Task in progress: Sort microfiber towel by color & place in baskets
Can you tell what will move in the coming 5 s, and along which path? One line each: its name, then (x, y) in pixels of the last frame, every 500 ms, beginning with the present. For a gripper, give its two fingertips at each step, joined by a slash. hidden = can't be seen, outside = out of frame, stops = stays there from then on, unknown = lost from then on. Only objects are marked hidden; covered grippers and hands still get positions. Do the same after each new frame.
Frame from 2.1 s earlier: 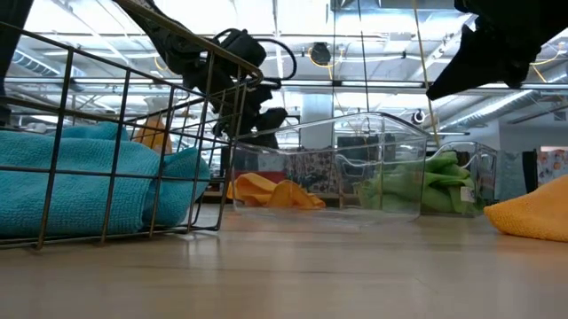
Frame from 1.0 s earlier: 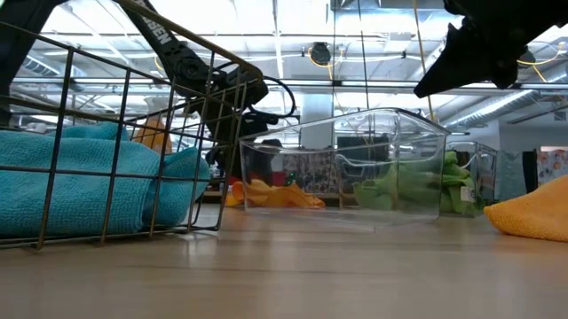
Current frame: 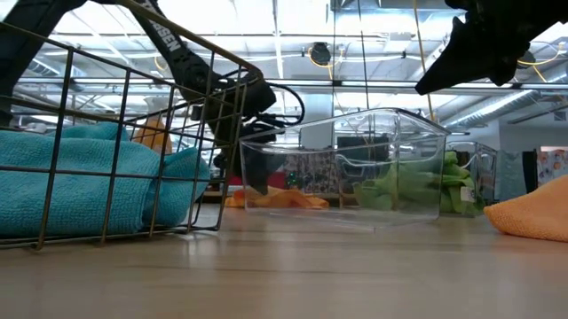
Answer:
orange microfiber towel: (273, 198) (273, 198) (273, 198) (273, 198) (273, 198) (275, 198) (277, 198) (277, 192) (289, 96) (262, 25) (262, 12)
robot's left gripper: (263, 188)/(265, 189) (286, 140)/(286, 140) (265, 141)/(267, 141) (251, 146)/(264, 147) (248, 166)/(264, 169) (251, 193)/(267, 196) (249, 193)/(262, 196) (260, 180)/(261, 180) (276, 58)/(276, 58) outside outside
robot's right gripper: (416, 91)/(416, 91) (407, 78)/(407, 78) (401, 69)/(401, 70) (397, 77)/(397, 77) (394, 84)/(394, 84) (393, 84)/(393, 84) (396, 82)/(396, 82) (403, 77)/(403, 77) (400, 78)/(400, 78) (373, 51)/(373, 51) outside

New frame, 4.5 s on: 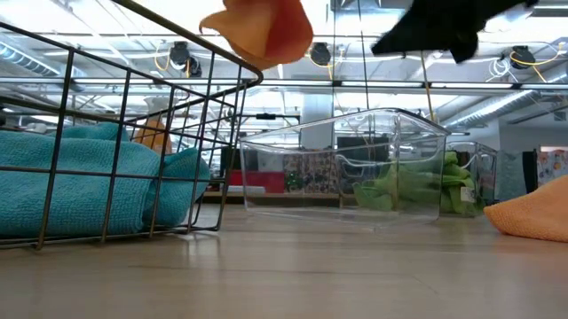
orange microfiber towel: (262, 25) (262, 12) (261, 10) (256, 19) (253, 19) (286, 14) (329, 3) (332, 2) (334, 1) (323, 5) (322, 10)
robot's left gripper: outside outside outside outside outside outside (255, 26)/(248, 14) outside outside outside outside
robot's right gripper: (373, 51)/(373, 51) outside outside outside outside outside outside outside outside outside outside

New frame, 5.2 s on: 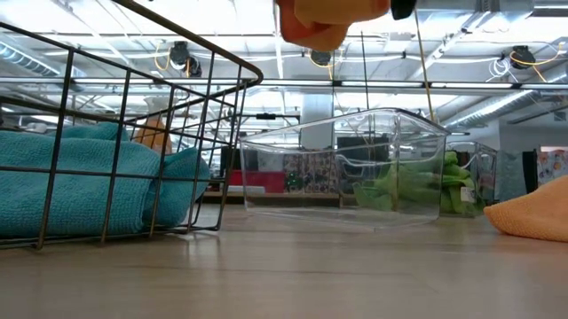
orange microfiber towel: (327, 12) (320, 37) (315, 71) (311, 121) (307, 162) (306, 166) (304, 171) (308, 179) (321, 183) (323, 184) (318, 184)
robot's left gripper: outside outside (319, 21)/(319, 21) (323, 110)/(323, 110) (305, 139)/(310, 139) (284, 126)/(284, 124) (269, 95)/(269, 99) (292, 139)/(290, 144) (308, 170)/(307, 172) (305, 171)/(304, 172) (286, 150)/(286, 151)
robot's right gripper: outside outside outside outside outside outside/(404, 3) outside/(404, 6) outside/(404, 7) outside/(403, 7) outside/(404, 8) outside/(411, 10)

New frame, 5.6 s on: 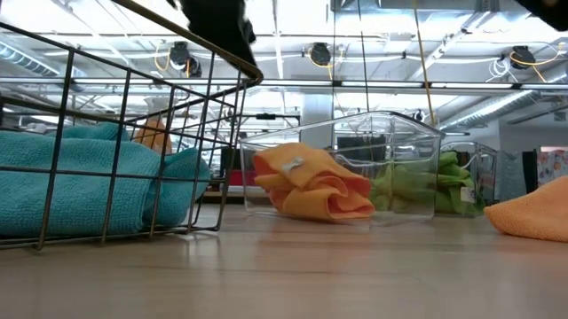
orange microfiber towel: (543, 211) (543, 211) (544, 211) (546, 211) (543, 201) (524, 138) (495, 12) (473, 13) (418, 21) (387, 23) (364, 24)
robot's left gripper: (256, 83)/(255, 82) (220, 91)/(218, 90) (223, 99)/(221, 98) (231, 94)/(229, 93) (252, 64)/(250, 63) outside outside outside outside outside outside

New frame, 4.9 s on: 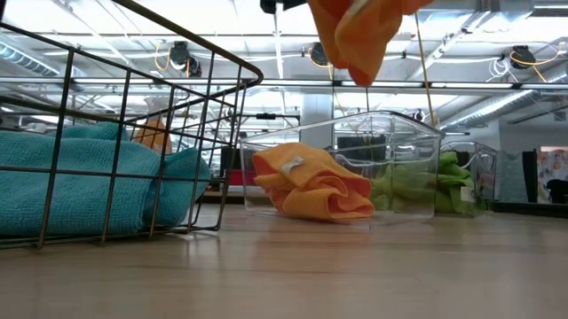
orange microfiber towel: (364, 25) (366, 21) (367, 23) (368, 24) (370, 24) (367, 38) (359, 70) (350, 102) (351, 123) (353, 139) (356, 147)
robot's left gripper: outside outside outside outside outside (355, 7)/(356, 7) (350, 47)/(350, 47) (348, 73)/(348, 73) (351, 87)/(352, 87) (347, 82)/(349, 80) (340, 70)/(339, 69)
robot's right gripper: outside outside outside outside outside outside/(374, 1) (442, 7)/(437, 27) (384, 9)/(387, 12) (355, 58)/(355, 58) (366, 115)/(366, 115) (371, 127)/(371, 127)

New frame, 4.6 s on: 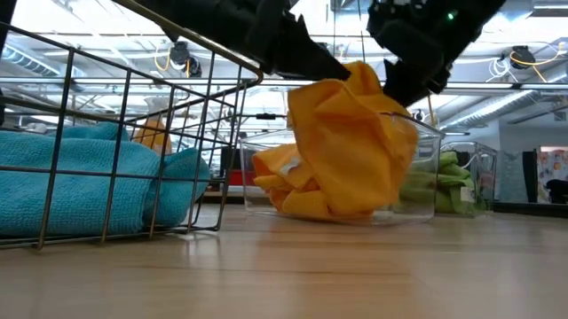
orange microfiber towel: (353, 142) (357, 148) (360, 155) (361, 162) (362, 167) (363, 169) stops
robot's left gripper: (343, 80)/(345, 78) (337, 76)/(334, 75) (327, 98)/(327, 100) (301, 71)/(294, 69) (288, 38)/(278, 35) (279, 49)/(267, 47) (278, 50)/(266, 49) (275, 55)/(262, 53) (276, 48)/(266, 50) (217, 16)/(208, 12) (174, 24)/(174, 24)
robot's right gripper: (370, 122)/(370, 122) (367, 117)/(367, 117) (354, 85)/(354, 85) (356, 138)/(356, 138) (354, 166)/(354, 166) (338, 112)/(338, 112) (329, 159)/(329, 159) (368, 143)/(368, 143) (369, 161)/(369, 161) (406, 36)/(406, 36) (453, 29)/(453, 29)

